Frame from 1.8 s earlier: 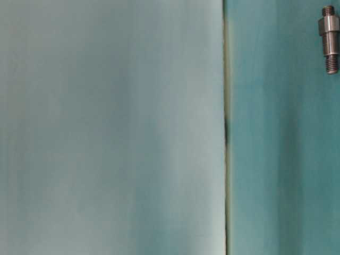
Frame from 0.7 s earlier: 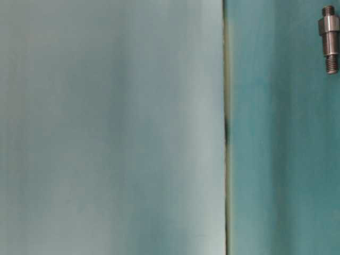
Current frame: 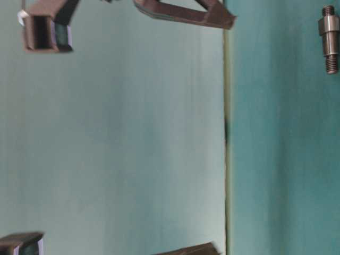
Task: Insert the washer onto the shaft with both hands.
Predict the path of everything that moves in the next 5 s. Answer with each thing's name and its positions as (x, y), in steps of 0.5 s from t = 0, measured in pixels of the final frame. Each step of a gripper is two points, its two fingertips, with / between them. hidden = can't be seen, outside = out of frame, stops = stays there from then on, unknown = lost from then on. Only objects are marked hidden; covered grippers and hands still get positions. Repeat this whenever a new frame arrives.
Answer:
left gripper: (220, 253)/(217, 250) (284, 245)/(281, 241) (295, 249)/(292, 244) (298, 246)/(291, 239) (313, 243)/(307, 238) (328, 241)/(324, 237) (339, 239)/(336, 236) stops
right gripper: (235, 20)/(232, 23) (277, 22)/(275, 26) (281, 25)/(278, 30) (303, 27)/(274, 42) (316, 26)/(288, 41) (330, 24)/(303, 40) (339, 22)/(315, 39) (339, 20)/(318, 35) (339, 19)/(318, 34) (339, 17)/(318, 33) (339, 15)/(318, 32)

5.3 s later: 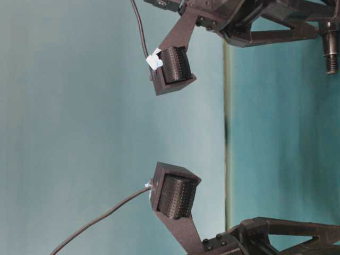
threaded steel shaft: (330, 39) (330, 39) (329, 39) (328, 40) (327, 40) (322, 43) (301, 57) (291, 46) (295, 41) (309, 49) (307, 59)
silver ring washer: hidden hidden hidden hidden hidden (329, 242) (299, 227) (254, 199) (252, 183) (260, 157) (263, 134)
left gripper: (339, 237)/(337, 235) (339, 237)/(339, 235) (339, 240)/(339, 238) (339, 242)/(339, 239) (339, 243)/(339, 240) (336, 247)/(333, 240) (310, 233)/(302, 224) (265, 202)/(256, 196) (262, 184)/(253, 180) (270, 157)/(261, 153) (273, 132)/(264, 129)
right gripper: (339, 15)/(318, 32) (339, 17)/(319, 32) (339, 20)/(329, 30) (339, 23)/(335, 29) (339, 23)/(334, 28) (336, 26)/(330, 31) (319, 41)/(311, 44) (311, 31)/(303, 33) (317, 25)/(308, 28) (331, 34)/(322, 37) (331, 46)/(321, 47)

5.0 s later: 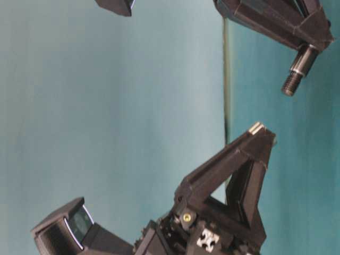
threaded steel shaft: (307, 57) (306, 69) (304, 76) (301, 81) (301, 83) (301, 85) (300, 91) stops
silver ring washer: (262, 135) (270, 126) (276, 118) (282, 110) (288, 103) (293, 97) (297, 90) (300, 89) stops
left gripper: (272, 133)/(263, 130) (279, 123)/(270, 121) (286, 115)/(277, 113) (292, 107)/(283, 105) (298, 100)/(289, 99) (304, 91)/(294, 91) (308, 83)/(298, 84) (311, 81)/(301, 83) (313, 80)/(292, 85) (315, 86)/(281, 91) (295, 129)/(265, 127)
right gripper: (331, 44)/(321, 45) (330, 56)/(320, 57) (328, 64)/(317, 65) (325, 68)/(315, 69) (325, 70)/(315, 70) (324, 72)/(314, 72) (324, 79)/(313, 78) stops

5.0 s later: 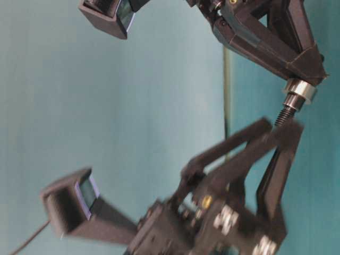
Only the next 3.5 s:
left gripper: (297, 122)/(267, 121) (265, 196)/(242, 182) (265, 220)/(242, 201) (263, 231)/(241, 211) (258, 235)/(237, 215) (256, 237)/(235, 217) stops

